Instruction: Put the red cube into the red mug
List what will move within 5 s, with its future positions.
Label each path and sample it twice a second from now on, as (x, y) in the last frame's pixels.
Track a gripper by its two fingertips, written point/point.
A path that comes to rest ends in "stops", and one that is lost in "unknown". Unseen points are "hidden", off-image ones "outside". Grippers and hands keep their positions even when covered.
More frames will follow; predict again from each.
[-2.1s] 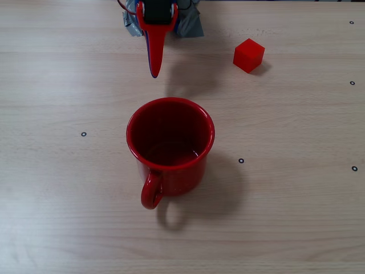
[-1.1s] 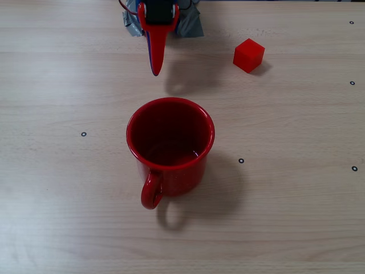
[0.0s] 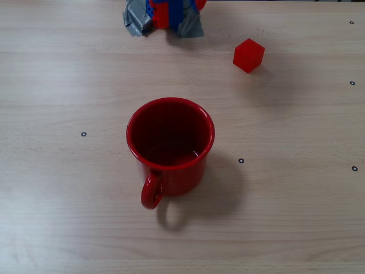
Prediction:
red cube: (249, 55) (249, 55) (249, 55) (249, 55) (249, 55) (249, 55) (249, 55) (248, 55) (248, 54) (242, 39) (221, 19)
red and blue gripper: outside outside (248, 26)/(253, 26) (246, 33)/(266, 37) (244, 34)/(293, 49) (241, 40)/(287, 57) (239, 45)/(281, 64) (239, 46)/(270, 64) (239, 48)/(258, 64) (232, 33)/(249, 51) (212, 14)/(225, 29)

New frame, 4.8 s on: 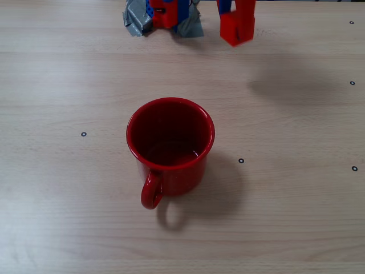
red cube: (237, 27) (199, 7) (176, 51) (166, 113) (165, 125) (162, 157) (162, 160) (162, 162) stops
red and blue gripper: (226, 21)/(245, 40) (190, 5)/(196, 13) (170, 43)/(170, 57) (162, 102)/(161, 122) (161, 115)/(161, 132) (160, 117)/(157, 169) outside outside outside outside outside

